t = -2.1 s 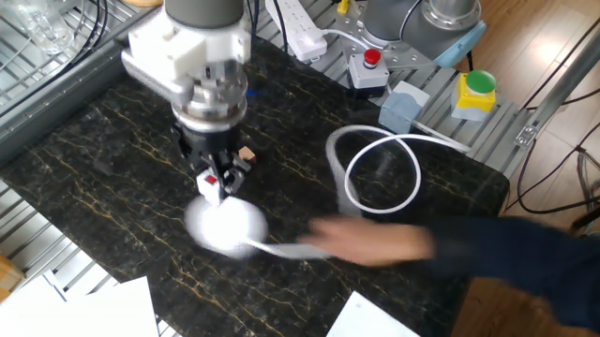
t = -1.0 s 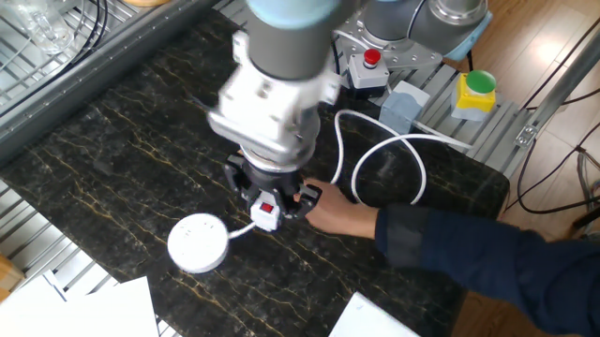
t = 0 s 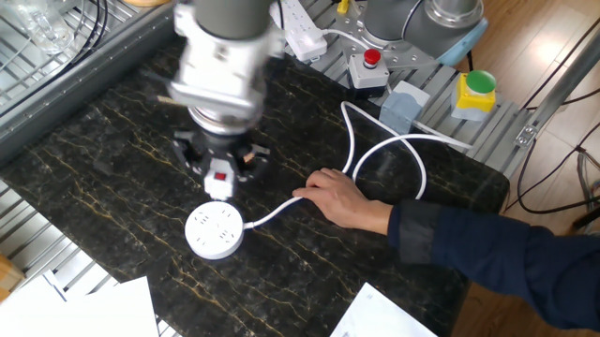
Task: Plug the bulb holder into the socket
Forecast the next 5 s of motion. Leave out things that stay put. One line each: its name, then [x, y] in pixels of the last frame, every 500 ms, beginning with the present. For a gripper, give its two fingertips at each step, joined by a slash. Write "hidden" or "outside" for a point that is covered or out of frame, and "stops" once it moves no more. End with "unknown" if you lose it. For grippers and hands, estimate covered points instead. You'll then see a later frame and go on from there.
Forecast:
white bulb holder with red switch: [219, 179] [214, 183] [213, 188] [216, 193] stops
black robot gripper: [204, 174]/[235, 183] [202, 176]/[227, 190] [204, 181]/[225, 198] [207, 187]/[227, 205] stops

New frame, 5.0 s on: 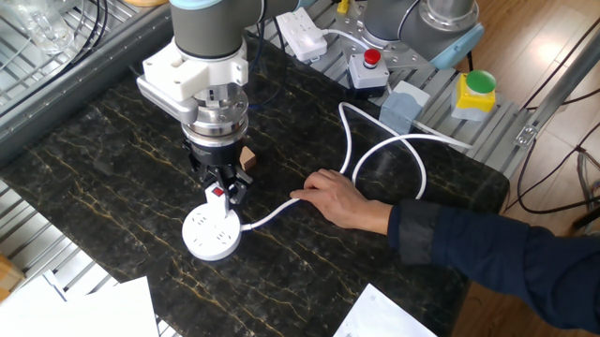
black robot gripper: [209, 190]/[228, 208] [209, 189]/[228, 207] [211, 188]/[229, 206] [210, 189]/[229, 207] [211, 190]/[230, 208] [211, 192]/[231, 211] [209, 193]/[230, 214] [202, 188]/[233, 213] [198, 178]/[232, 202] [205, 175]/[228, 191] [223, 188]/[228, 193]

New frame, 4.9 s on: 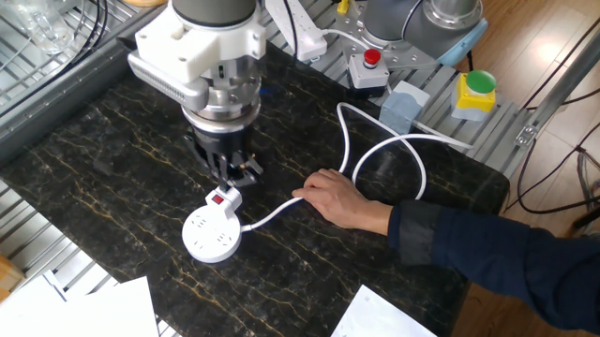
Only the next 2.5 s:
black robot gripper: [221, 183]/[226, 188] [226, 203]/[231, 208] [226, 218]/[231, 222] [223, 221]/[228, 226] [214, 218]/[218, 222] [206, 212]/[211, 215]

